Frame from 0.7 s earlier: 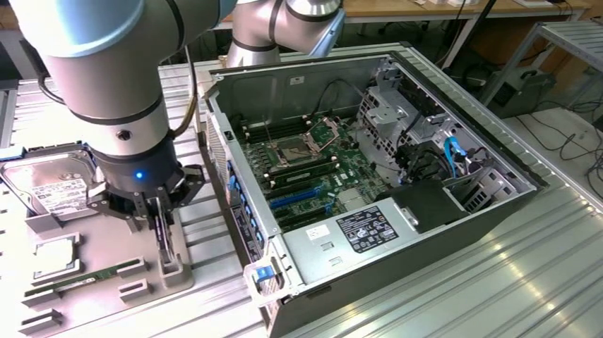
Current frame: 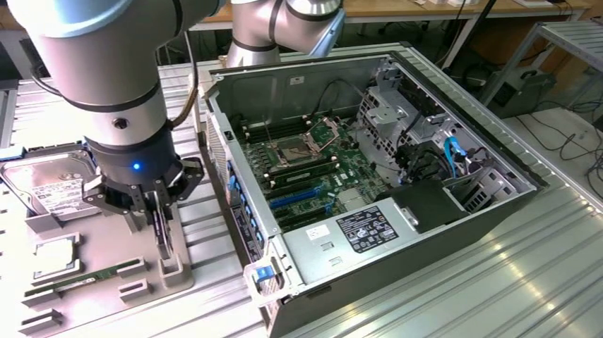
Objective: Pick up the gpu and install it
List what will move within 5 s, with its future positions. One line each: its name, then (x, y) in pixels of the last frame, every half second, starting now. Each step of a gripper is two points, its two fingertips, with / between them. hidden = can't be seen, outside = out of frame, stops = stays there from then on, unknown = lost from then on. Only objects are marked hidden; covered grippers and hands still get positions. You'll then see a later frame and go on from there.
graphics card: (158, 220) (156, 213) (153, 207) (151, 200) (149, 193) (147, 187) (145, 181) (143, 173) (141, 166) (138, 157) (136, 147)
gripper: (167, 215)/(154, 219) (166, 211)/(152, 214) (163, 201)/(148, 205) (161, 196)/(146, 199) (159, 190)/(144, 193) (157, 184)/(141, 188) (155, 178)/(139, 181) (153, 171)/(136, 175) (150, 164)/(133, 167) (148, 157)/(130, 160) (145, 147)/(126, 150)

